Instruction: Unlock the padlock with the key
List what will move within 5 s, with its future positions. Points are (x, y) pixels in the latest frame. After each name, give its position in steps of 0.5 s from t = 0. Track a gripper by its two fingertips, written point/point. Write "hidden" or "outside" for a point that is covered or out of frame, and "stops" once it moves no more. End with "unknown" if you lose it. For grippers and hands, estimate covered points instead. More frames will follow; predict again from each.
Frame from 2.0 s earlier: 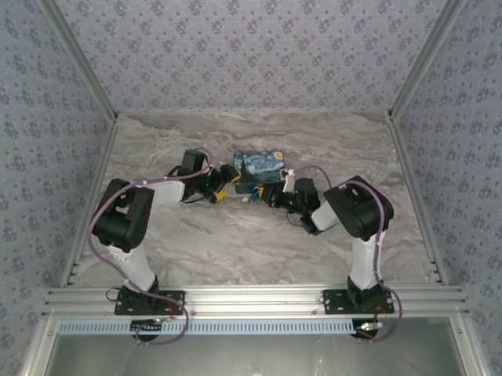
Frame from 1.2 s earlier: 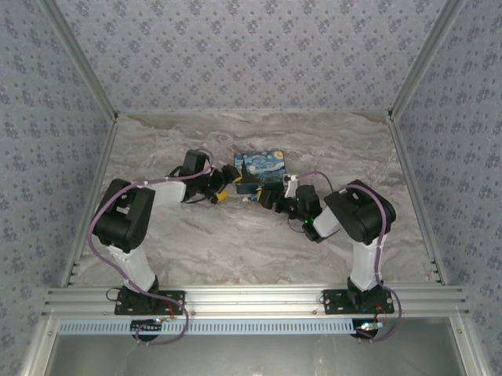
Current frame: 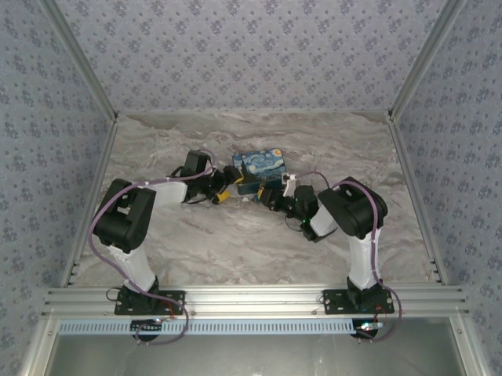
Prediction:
small blue padlock with key: (256, 196) (257, 195) (260, 193) (268, 189) (278, 191) (287, 212) (297, 233) (301, 248) stops
robot's left gripper: (229, 194)/(242, 179) (229, 194)/(241, 179) (229, 194)/(241, 179) (229, 194)/(241, 179) (228, 180)/(240, 164) (227, 141)/(239, 134) (215, 137)/(234, 142) (211, 140)/(232, 145) (210, 142)/(232, 146) (210, 144)/(232, 148) (203, 140)/(226, 145)
robot's right gripper: (259, 191)/(262, 192) (261, 191)/(261, 192) (265, 189)/(265, 189) (272, 184)/(272, 184) (281, 187)/(282, 187) (300, 206)/(300, 206) (305, 233)/(306, 233) (302, 242)/(303, 242) (301, 243)/(301, 243) (298, 240)/(305, 241) (308, 206)/(332, 211)

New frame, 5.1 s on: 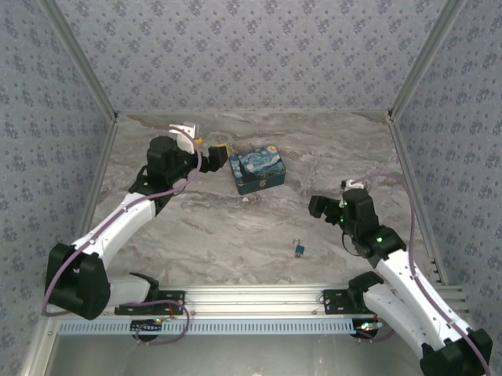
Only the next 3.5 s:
robot's left gripper: (202, 140)/(225, 146) (199, 143)/(223, 148) (197, 143)/(221, 148) (192, 146)/(217, 151) (157, 162)/(186, 164) (147, 175)/(175, 175) (143, 186)/(169, 184) (143, 182)/(170, 179)
robot's right gripper: (315, 200)/(342, 205) (337, 192)/(368, 198) (341, 198)/(371, 202) (327, 188)/(354, 186) (334, 177)/(360, 177) stops

